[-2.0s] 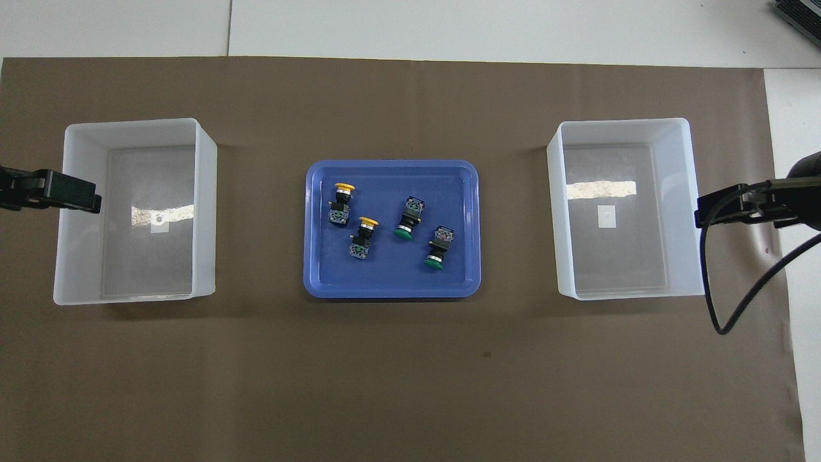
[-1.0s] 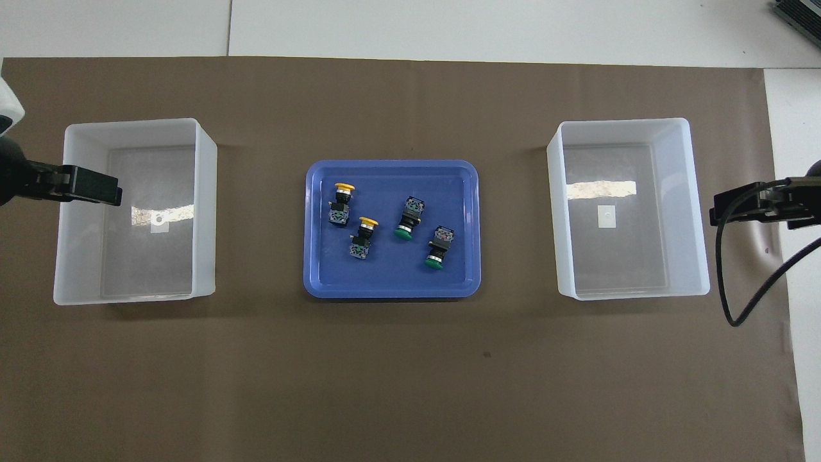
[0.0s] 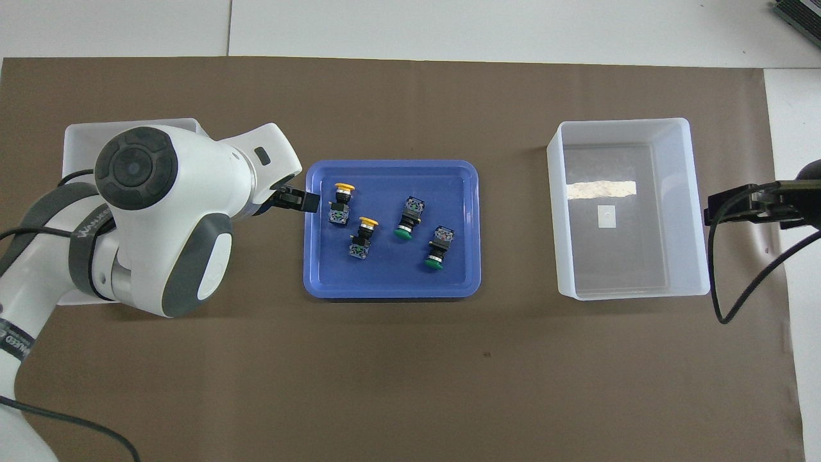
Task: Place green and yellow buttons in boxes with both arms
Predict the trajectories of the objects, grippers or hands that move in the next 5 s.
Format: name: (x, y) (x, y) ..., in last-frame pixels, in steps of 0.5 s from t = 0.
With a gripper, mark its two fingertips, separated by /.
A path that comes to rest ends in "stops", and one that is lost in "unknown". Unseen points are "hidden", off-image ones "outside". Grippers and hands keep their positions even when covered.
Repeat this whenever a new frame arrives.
yellow push button: (341, 204) (341, 204) (341, 204) hidden hidden (310, 180) (211, 158) (148, 160) (163, 171) (174, 175) (175, 175)
robot's left gripper: (304, 198)/(253, 185) (340, 200)/(294, 189) (354, 198)/(318, 193) (358, 209)/(324, 206) (351, 210)/(332, 209) (323, 190)/(302, 190) (224, 165)/(202, 168) (153, 167)/(131, 170) (173, 181)/(153, 183) (182, 175)/(156, 179) (166, 147)/(117, 153)
robot's right gripper: (782, 220)/(710, 217) (781, 221)/(710, 218) (782, 221)/(710, 218) (781, 225)/(710, 222) (782, 225)/(710, 222) (780, 224)/(708, 222) (777, 224)/(706, 220) (704, 222)/(634, 211) (600, 225)/(539, 212) (510, 237)/(455, 225) (464, 231)/(414, 221)

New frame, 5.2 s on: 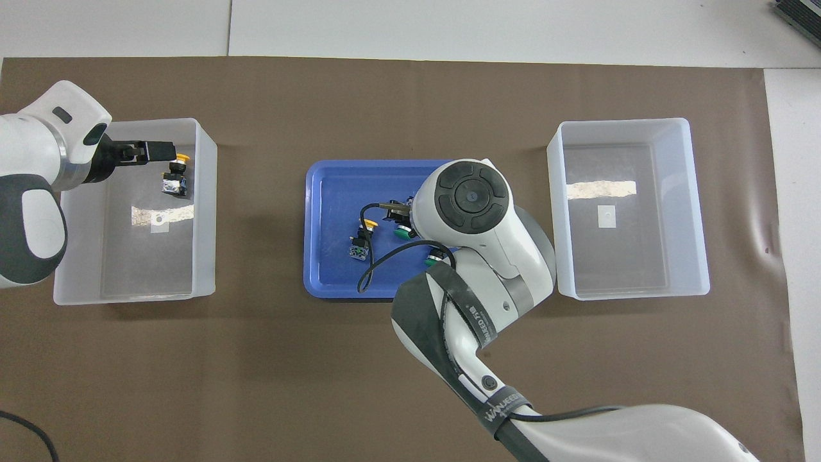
yellow push button: (363, 239) (363, 239) (363, 239) (363, 239) (363, 239) (363, 239) (363, 239) (365, 239) (356, 229) (270, 200) (180, 179)
green push button: (409, 218) hidden hidden hidden hidden hidden (603, 162) (634, 173) (621, 180) (616, 181) hidden
robot's left gripper: (168, 151)/(116, 155) (242, 170)/(189, 164) (249, 173)/(197, 166) (258, 176)/(206, 168) (275, 178)/(224, 167) (303, 181)/(254, 168) (362, 237)/(318, 218) (389, 262)/(349, 244) (373, 251)/(356, 244) (291, 213)/(270, 210) (171, 192)/(149, 192)
robot's right gripper: (454, 229)/(404, 218) (433, 225)/(390, 217) (431, 225)/(389, 217) (427, 227)/(394, 220) (422, 229)/(407, 226) (498, 192)/(481, 187) (625, 172)/(607, 172) (638, 184)/(622, 184) (626, 186)/(611, 186) (637, 177)/(593, 177) (639, 171)/(586, 167)

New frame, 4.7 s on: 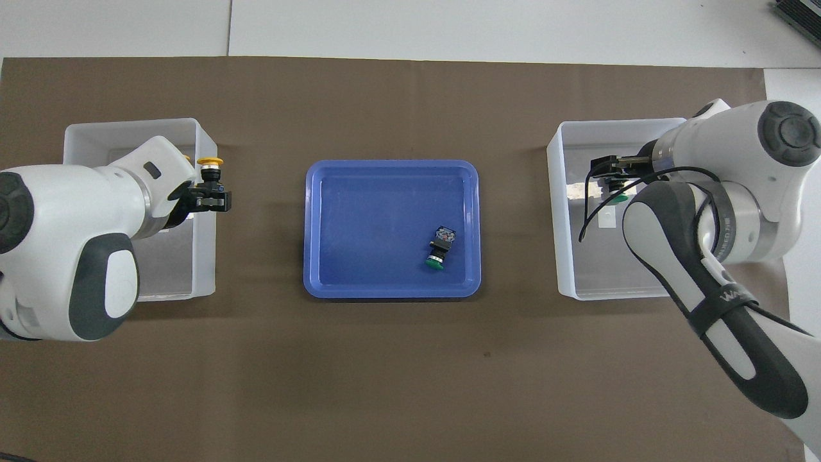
yellow push button: (210, 182) (156, 176) (136, 170) (146, 167) stops
green push button: (439, 248) (439, 248) (439, 248) (439, 248) hidden (516, 214) (601, 215) (618, 227) (611, 235) stops
robot's left gripper: (227, 196)/(205, 195) (142, 189)/(120, 189) (155, 179)/(135, 178) (160, 176)/(124, 174) (131, 161)/(77, 157) (124, 200)/(62, 191) (83, 190)/(9, 179) (81, 182)/(7, 173) (78, 176)/(1, 164) (86, 185)/(9, 171) (85, 206)/(12, 196)
robot's right gripper: (644, 172)/(597, 172) (589, 183)/(536, 176) (479, 229)/(429, 219) (461, 238)/(417, 230) (447, 239)/(424, 236) (496, 214)/(475, 211) (624, 202)/(602, 205) (619, 221)/(599, 225) (632, 221)/(595, 228) (663, 198)/(611, 201) (721, 203)/(659, 200)

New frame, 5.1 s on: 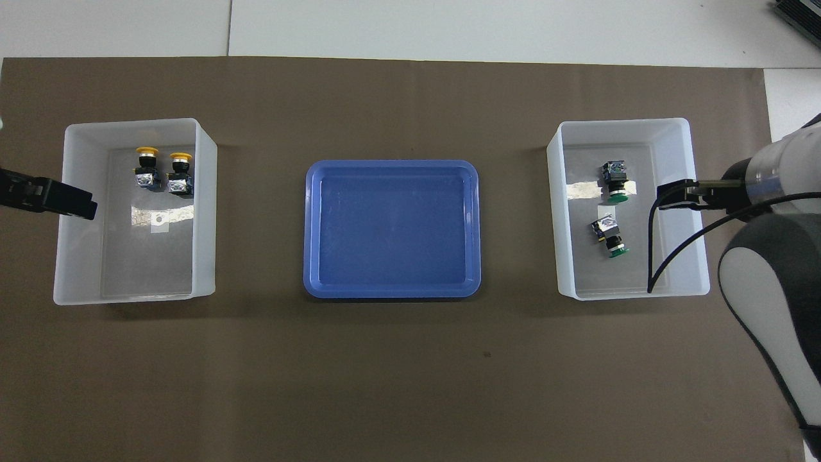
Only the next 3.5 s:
robot's right gripper: (731, 206)/(667, 203) (815, 213)/(740, 203) outside/(764, 209) outside/(754, 215) stops

